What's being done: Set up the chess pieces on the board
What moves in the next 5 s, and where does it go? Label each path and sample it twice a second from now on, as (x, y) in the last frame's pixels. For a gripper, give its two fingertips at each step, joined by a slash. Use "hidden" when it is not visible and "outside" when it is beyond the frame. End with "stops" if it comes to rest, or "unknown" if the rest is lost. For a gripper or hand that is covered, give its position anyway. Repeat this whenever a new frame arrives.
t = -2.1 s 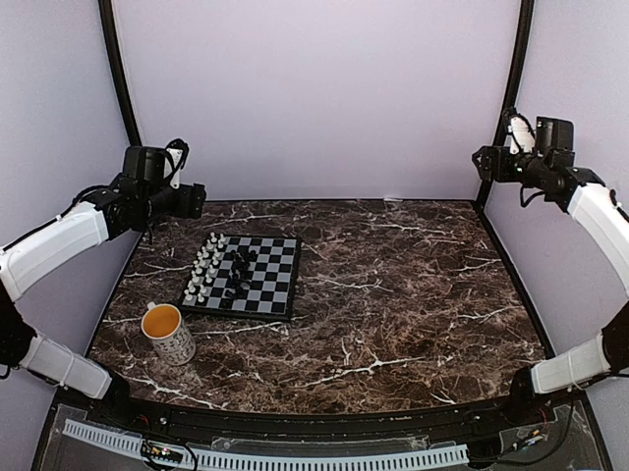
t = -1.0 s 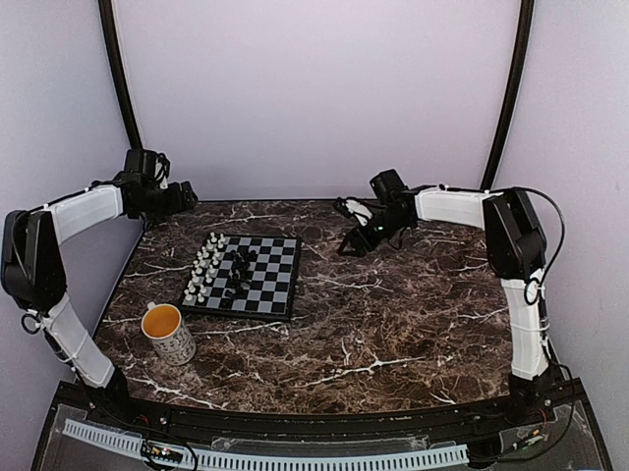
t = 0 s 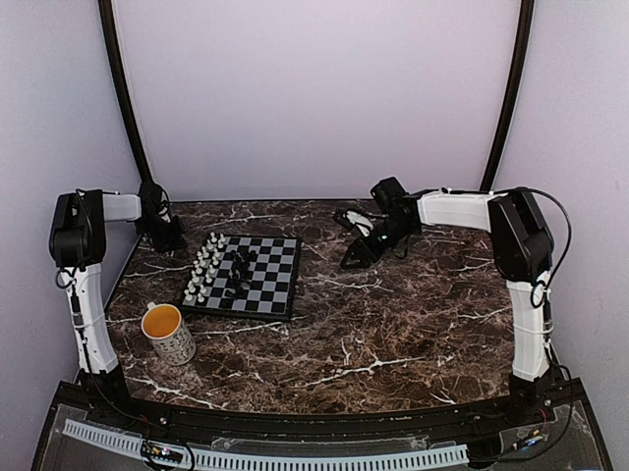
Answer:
chessboard: (245, 277) (248, 279) (263, 289) (283, 303) (303, 317) (308, 320) (308, 320) (308, 320) (310, 320) (320, 316) (332, 311)
tall black chess piece: (237, 262) (243, 263) (259, 272) (280, 285) (302, 299) (307, 302) (307, 302) (307, 302) (309, 302) (319, 299) (334, 294)
black chess rook: (245, 258) (251, 260) (268, 270) (291, 285) (315, 301) (320, 304) (320, 304) (320, 304) (322, 304) (331, 300) (345, 295)
black chess rook: (234, 275) (238, 275) (252, 284) (270, 297) (288, 309) (292, 312) (292, 312) (292, 312) (294, 312) (304, 308) (317, 302)
black chess knight: (242, 267) (247, 268) (262, 278) (284, 291) (305, 305) (310, 308) (310, 308) (310, 308) (312, 308) (321, 304) (335, 299)
robot's left gripper: (186, 245)/(186, 245) (202, 242)/(203, 242) (236, 246)/(236, 246) (269, 254)/(269, 254) (299, 263)/(299, 263) (288, 231)/(291, 231) (247, 260)/(247, 260) (218, 312)/(218, 312) (232, 309)/(232, 310) (242, 308)/(243, 308) (260, 292)/(260, 292)
robot's right gripper: (343, 267)/(351, 258) (345, 272)/(353, 263) (355, 274)/(364, 265) (377, 270)/(385, 262) (378, 274)/(387, 266) (382, 276)/(390, 266) (383, 280)/(390, 271) stops

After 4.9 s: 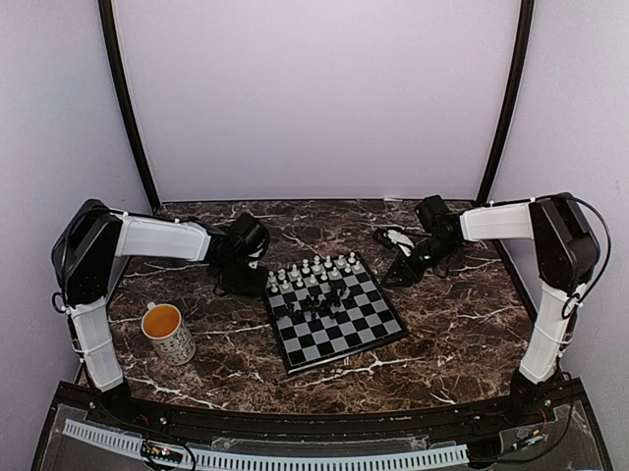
tall black chess piece: (334, 294) (334, 294) (334, 294) (334, 294) (334, 294) (334, 294) (334, 294) (334, 294) (335, 292) (337, 274) (347, 293)
robot's left gripper: (258, 294)/(258, 294) (260, 283)/(262, 283) (258, 182)/(293, 161) (274, 169)/(302, 133) (242, 205)/(276, 204) (220, 209)/(256, 217) (210, 190)/(242, 199) (207, 184)/(239, 192) (208, 184)/(240, 193) (209, 185)/(241, 193) (213, 187)/(244, 195)
robot's right gripper: (383, 284)/(389, 275) (385, 284)/(391, 276) (387, 250)/(393, 241) (384, 245)/(390, 237) (380, 245)/(387, 236) (348, 271)/(352, 259) (330, 280)/(333, 267) (331, 292)/(334, 278) (333, 288)/(334, 283) (334, 275)/(334, 272) (347, 277)/(347, 274)

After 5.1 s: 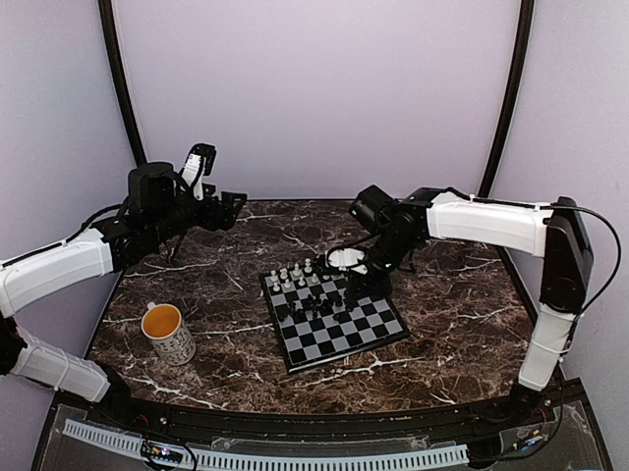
tall black chess piece: (350, 302) (346, 328) (342, 337) stops
robot's right gripper: (349, 300)/(349, 297) (345, 327)/(344, 323) (340, 335)/(339, 331) (338, 337)/(337, 332) (339, 339)/(336, 330) (337, 342)/(335, 336) (338, 348)/(333, 330) (336, 270)/(338, 257) (341, 299)/(343, 284) (340, 305)/(342, 292) (338, 297)/(338, 293)

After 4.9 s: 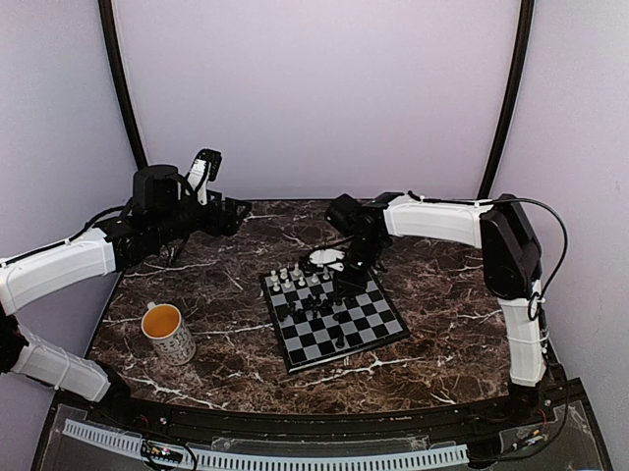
black chess rook: (345, 295) (361, 307) (385, 322) (390, 324) stops
robot's left gripper: (221, 197)/(250, 205) (221, 197)/(250, 205) (222, 197)/(251, 206) (224, 199)/(253, 207) (225, 199)/(253, 208) (225, 199)/(253, 208) (226, 199)/(254, 208) (226, 200)/(254, 208) (226, 200)/(254, 208) (225, 187)/(258, 180) (205, 98)/(233, 73)
robot's right gripper: (337, 298)/(338, 293) (356, 296)/(357, 292) (388, 325)/(388, 321) (390, 321)/(391, 316) (391, 322)/(391, 316) (392, 326)/(393, 318) (394, 325)/(394, 320) (396, 324)/(396, 320) (399, 329)/(399, 317) (369, 294)/(371, 278) (329, 284)/(333, 271)

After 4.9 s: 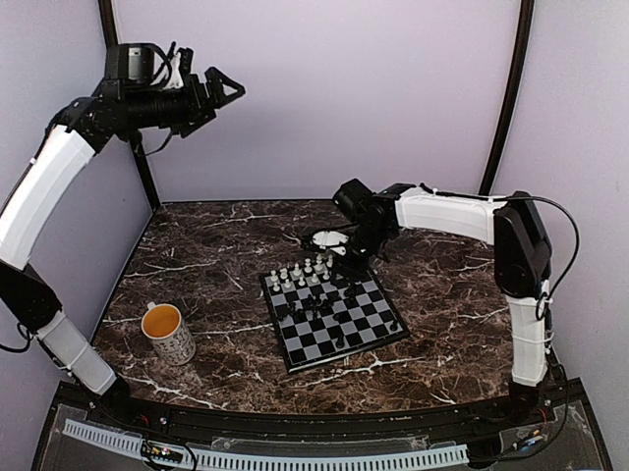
black chess rook: (317, 302) (317, 302) (317, 293) (311, 302) (297, 332) (296, 347) (297, 353) stops
robot's left gripper: (215, 115)/(243, 91) (182, 60)/(207, 30) (170, 78)/(200, 52) (188, 171)/(225, 171) (188, 183)/(225, 183) (189, 179)/(226, 181) (193, 179)/(230, 182) (195, 179)/(231, 182) stops
robot's right gripper: (334, 284)/(337, 271) (314, 300)/(317, 287) (315, 297)/(315, 294) (315, 267)/(316, 263) (295, 328)/(295, 324) (296, 356)/(295, 353) (293, 355)/(292, 351) (296, 359)/(293, 347) (310, 307)/(310, 293) (327, 293)/(330, 280) (327, 300)/(330, 289)

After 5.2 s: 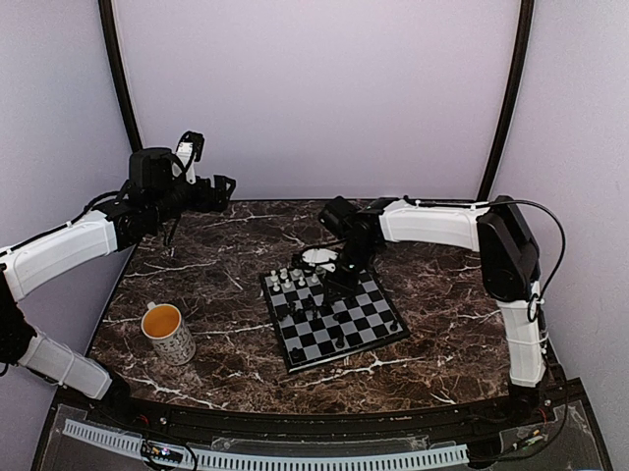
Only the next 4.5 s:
black chess knight: (332, 299) (333, 297) (338, 295) (357, 300) (366, 311) (375, 321) (379, 327) stops
robot's left gripper: (200, 180)/(235, 184) (202, 182)/(236, 186) (204, 183)/(238, 187) (208, 186)/(241, 190) (213, 191)/(245, 195) (214, 192)/(246, 197) (214, 192)/(247, 197) (215, 193)/(248, 197) (217, 193)/(249, 198) (230, 197)/(259, 203)
robot's right gripper: (328, 299)/(331, 289) (333, 294)/(334, 292) (335, 282)/(336, 280) (359, 298)/(359, 296) (378, 326)/(378, 323) (378, 324)/(378, 321) (379, 326)/(379, 322) (380, 330)/(380, 323) (375, 319)/(376, 307) (356, 288)/(359, 277)

